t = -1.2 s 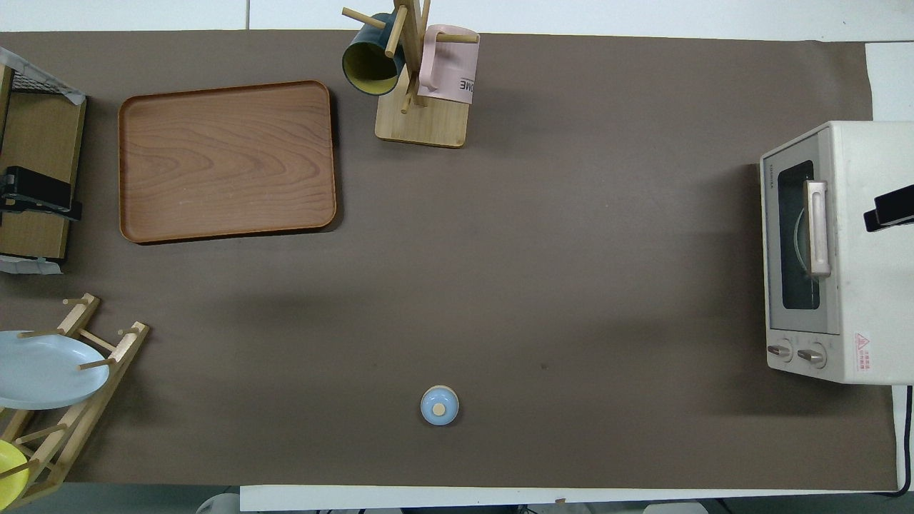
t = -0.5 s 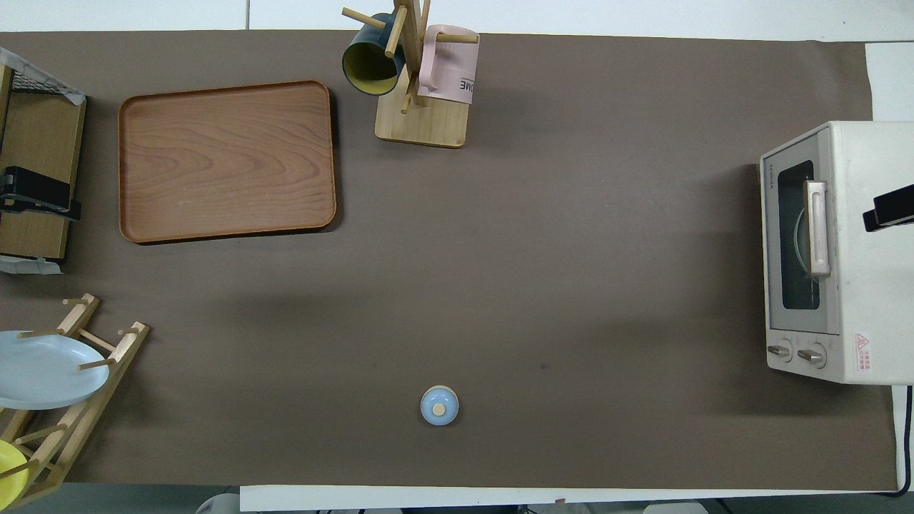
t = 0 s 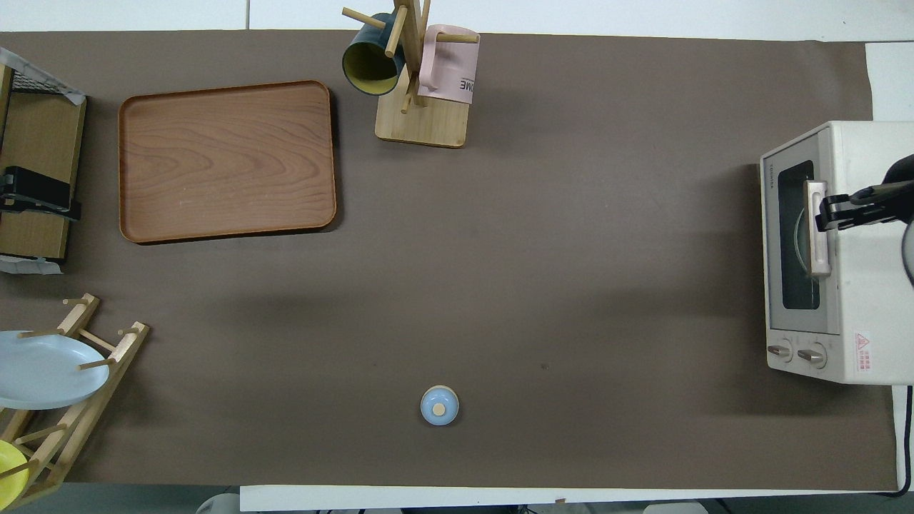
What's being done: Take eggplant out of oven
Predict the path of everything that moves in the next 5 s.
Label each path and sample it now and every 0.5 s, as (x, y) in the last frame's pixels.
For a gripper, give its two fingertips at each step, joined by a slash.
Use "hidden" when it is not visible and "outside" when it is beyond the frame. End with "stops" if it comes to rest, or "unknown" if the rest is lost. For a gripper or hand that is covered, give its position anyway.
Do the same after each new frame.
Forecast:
toaster oven door: (798, 233) (798, 233) (793, 233) (751, 236) (732, 239) (722, 243) stops
light green plate: hidden hidden hidden hidden hidden (794, 248) (790, 247) hidden hidden (562, 247) (453, 254)
robot's left gripper: (70, 210)/outside (70, 210)/outside (70, 210)/outside (70, 210)/outside (70, 210)/outside (70, 210)/outside (70, 210)/outside (70, 210)/outside (71, 211)/outside (57, 220)/outside (65, 248)/outside
robot's right gripper: (848, 223)/(828, 225) (833, 232)/(832, 232) (822, 231)/(821, 232) (729, 232)/(728, 232) (666, 225)/(666, 226) (648, 215)/(631, 215) (765, 234)/(731, 232) (757, 237)/(743, 237) (709, 226)/(707, 226) (493, 236)/(492, 236) (394, 240)/(386, 238)

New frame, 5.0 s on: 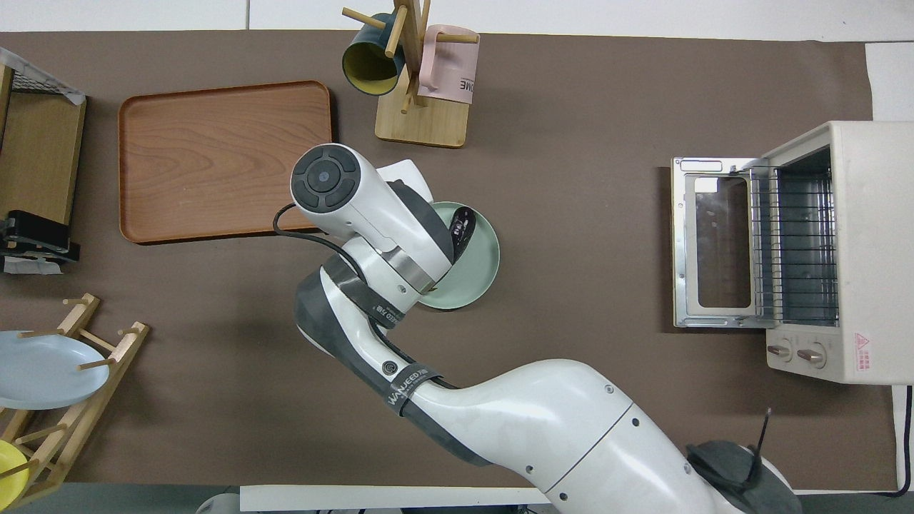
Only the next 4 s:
toaster oven door: (721, 243) (721, 243) (721, 243) (721, 243) (724, 241) (755, 237) (798, 233) stops
dark purple eggplant: (451, 248) (461, 263) (461, 263) (461, 263) (458, 262) (451, 258) (370, 221) (244, 176) (216, 178)
robot's left gripper: (68, 250)/outside (217, 256)/(155, 256) (424, 267)/(370, 274) (465, 253)/(415, 264) (482, 267)/(436, 274) (467, 263)/(447, 266) (392, 216)/(372, 224) (221, 161)/(201, 167) (196, 148)/(143, 166)
robot's right gripper: (395, 239)/(385, 236) (561, 194)/(532, 188) (654, 229)/(652, 229) (665, 240)/(663, 240) (674, 239)/(671, 239) (748, 225)/(745, 226) (859, 207)/(818, 212) outside/(888, 219) outside/(877, 224)

